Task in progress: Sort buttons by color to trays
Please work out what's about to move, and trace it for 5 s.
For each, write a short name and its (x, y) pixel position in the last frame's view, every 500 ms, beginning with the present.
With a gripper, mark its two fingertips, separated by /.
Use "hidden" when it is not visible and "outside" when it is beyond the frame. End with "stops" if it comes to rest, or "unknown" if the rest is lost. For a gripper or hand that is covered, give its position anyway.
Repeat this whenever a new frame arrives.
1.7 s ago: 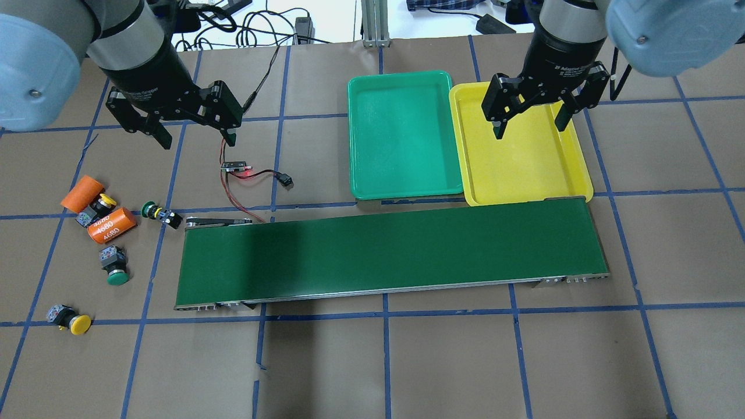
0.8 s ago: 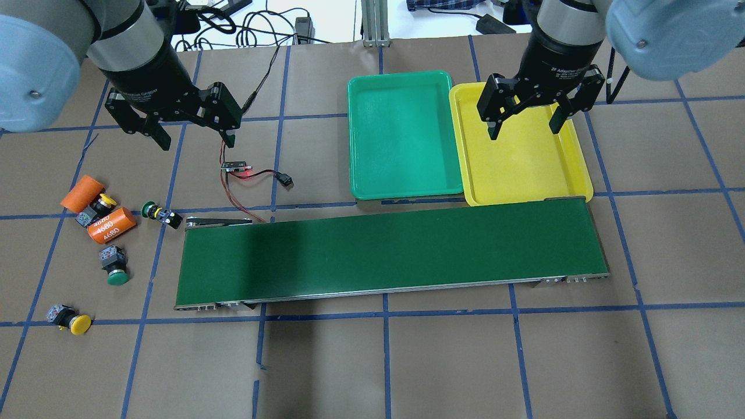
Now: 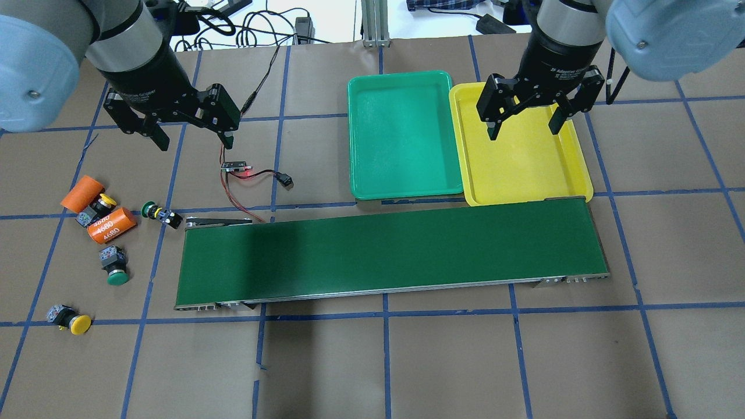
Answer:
robot's left gripper: (170, 147)/(228, 145) (155, 145)/(213, 146) (134, 164)/(190, 166) (93, 189)/(143, 194) (80, 198)/(119, 211) (112, 203)/(139, 225) (132, 196)/(138, 230) (153, 188)/(140, 222) (174, 191)/(156, 222) (171, 200)/(164, 213) (165, 196)/(158, 209)

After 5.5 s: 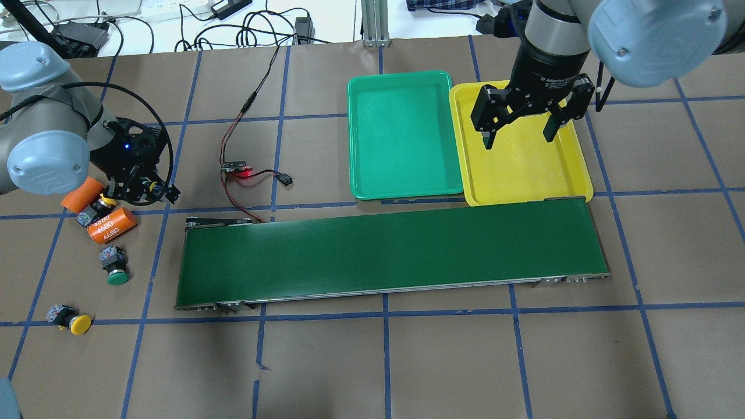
small green push button: (157, 189) (190, 215) (221, 240) (225, 253) (229, 262) (237, 261) (247, 261) (257, 261) (266, 259) (275, 258) (284, 258)
robot's left gripper: (162, 187)/(155, 200) (211, 212)/(207, 226) (222, 238)/(219, 252) (222, 249)/(219, 264) (217, 241)/(211, 273) (154, 203)/(151, 243) (113, 175)/(114, 213) (116, 180)/(119, 214) (118, 196)/(121, 227) (124, 209)/(125, 237) (121, 218)/(122, 236)
robot's right gripper: (489, 145)/(544, 139) (487, 141)/(544, 142) (486, 137)/(544, 147) (486, 133)/(541, 154) (486, 143)/(533, 172) (477, 155)/(511, 191) (450, 173)/(477, 213) (456, 179)/(482, 218) (459, 189)/(482, 228) (462, 216)/(479, 258) (461, 216)/(477, 259)

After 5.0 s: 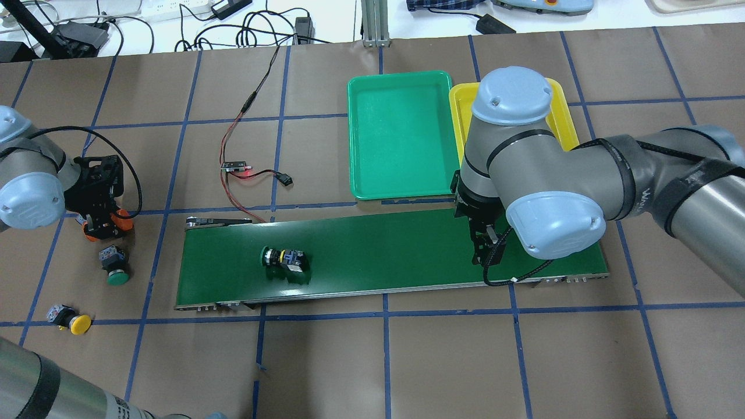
small green push button: (284, 258) (292, 257) (302, 256) (312, 255) (321, 255) (331, 254) (341, 253) (351, 252) (362, 251) (371, 250) (382, 250)
orange cylinder marked 4680: (109, 225) (127, 217) (181, 225) (225, 257) (250, 267) (260, 260) (269, 254) (279, 251) (289, 250) (298, 249) (309, 248)
robot's left gripper: (122, 218)/(122, 236) (138, 212)/(137, 230) (198, 221)/(193, 242) (243, 254)/(239, 276) (254, 253)/(247, 286) (218, 230)/(216, 272) (154, 227)/(164, 264) (120, 239)/(147, 259) (105, 257)/(141, 261) (97, 264)/(134, 264) (98, 267)/(134, 266)
robot's right gripper: (461, 216)/(478, 259) (457, 207)/(471, 250) (455, 211)/(468, 254) (453, 219)/(467, 260) (449, 224)/(462, 266) (439, 236)/(452, 277) (437, 234)/(450, 275) (436, 229)/(448, 271) (434, 232)/(446, 273) (435, 231)/(447, 272) (439, 228)/(450, 269)

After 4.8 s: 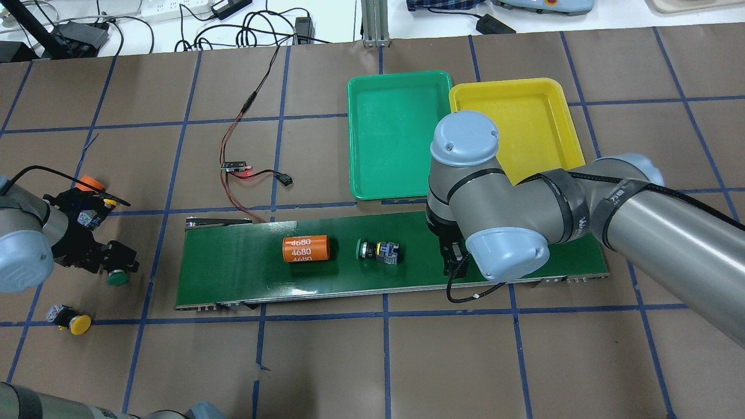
small green push button: (380, 250) (388, 250) (399, 249) (409, 249) (418, 248) (427, 247) (437, 245) (445, 244) (448, 238) (442, 209) (423, 148)
orange cylinder marked 4680: (306, 248) (316, 248) (326, 247) (336, 246) (345, 245) (355, 244) (365, 244) (375, 243) (385, 243) (395, 242) (404, 241)
large green push button: (114, 265) (112, 265) (111, 257) (147, 245) (192, 243) (237, 241) (253, 255) (265, 256) (275, 255) (286, 254) (295, 254)
robot's left gripper: (100, 269)/(136, 268) (99, 268)/(125, 267) (108, 256)/(124, 258) (136, 236)/(148, 246) (186, 233)/(191, 249) (243, 240)/(242, 258) (255, 238)/(250, 268) (216, 222)/(210, 263) (136, 233)/(123, 274) (85, 266)/(60, 307) (68, 234)/(59, 275)
robot's right gripper: (438, 230)/(449, 271) (440, 228)/(451, 269) (442, 228)/(454, 269) (446, 227)/(459, 268) (448, 230)/(461, 270) (448, 231)/(462, 271) (448, 235)/(460, 273) (447, 236)/(456, 266) (447, 236)/(451, 250) (439, 203)/(444, 217) (419, 142)/(423, 155)

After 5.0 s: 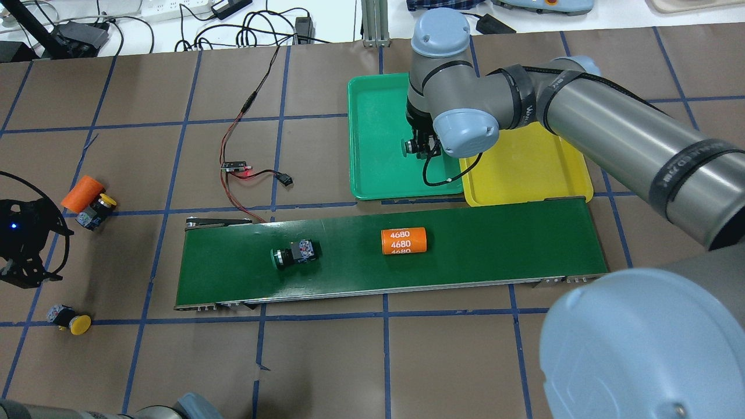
orange cylinder marked 4680: (404, 241) (413, 240) (423, 239) (432, 239) (442, 238) (451, 237) (461, 236) (470, 235) (480, 235) (490, 234) (499, 233)
large green push button: (294, 254) (303, 253) (312, 252) (322, 251) (332, 250) (341, 250) (351, 249) (360, 249) (371, 248) (381, 247) (389, 247)
plain orange cylinder: (82, 194) (82, 194) (82, 194) (82, 194) (82, 195) (86, 197) (103, 199) (150, 215) (229, 249) (257, 266) (267, 259)
robot's left gripper: (70, 237)/(59, 278) (44, 195)/(50, 231) (55, 190)/(67, 219) (68, 191)/(81, 217) (73, 193)/(81, 210) (72, 191)/(79, 204) (87, 185)/(87, 202) (155, 212)/(151, 232) (234, 242)/(228, 264) (248, 248)/(241, 282) (221, 234)/(217, 277)
robot's right gripper: (420, 143)/(423, 155) (428, 133)/(433, 153) (438, 128)/(447, 157) (459, 137)/(475, 169) (473, 168)/(492, 203) (477, 192)/(495, 232) (472, 188)/(488, 229) (472, 194)/(487, 234) (472, 208)/(488, 247) (472, 220)/(489, 259) (472, 223)/(488, 262)

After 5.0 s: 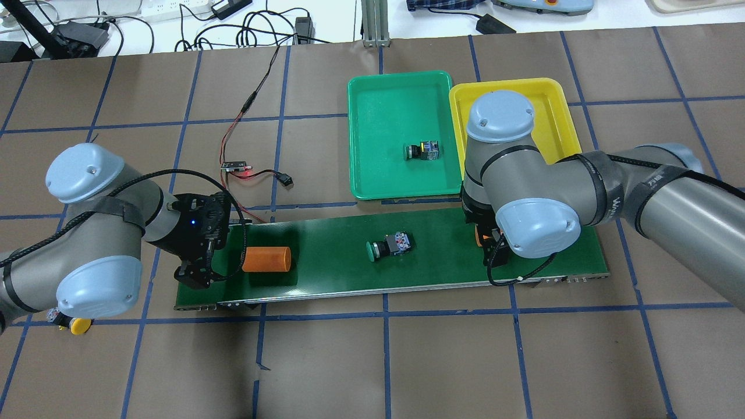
orange cylinder marked 4680: (498, 233) (509, 233) (519, 232) hidden hidden hidden (565, 228) (575, 227) (585, 226) (600, 227) (630, 235)
large green push button: (389, 247) (399, 245) (409, 244) (419, 244) (428, 243) (438, 243) (448, 242) (458, 241) (466, 244) (468, 241) (455, 199)
plain orange cylinder: (267, 260) (277, 247) (286, 255) (296, 252) (306, 250) (315, 251) (325, 251) (335, 249) (345, 249) (354, 249) (365, 248)
yellow push button: hidden hidden (98, 213) (98, 213) (98, 213) (99, 211) (105, 208) (168, 206) (236, 231) (284, 261) (296, 265)
robot's left gripper: (224, 234)/(220, 278) (163, 224)/(165, 265) (106, 178)/(115, 214) (87, 181)/(101, 210) (87, 207)/(102, 233) (89, 222)/(99, 238) (98, 216)/(103, 229) (153, 202)/(150, 220) (232, 236)/(226, 255) (272, 255)/(263, 276) (219, 235)/(210, 278)
robot's right gripper: (472, 223)/(488, 261) (469, 228)/(484, 267) (471, 226)/(486, 265) (472, 223)/(483, 263) (471, 225)/(482, 264) (471, 225)/(482, 265) (471, 225)/(482, 265) (471, 226)/(482, 266) (471, 227)/(481, 265) (471, 238)/(476, 256) (462, 202)/(467, 220)

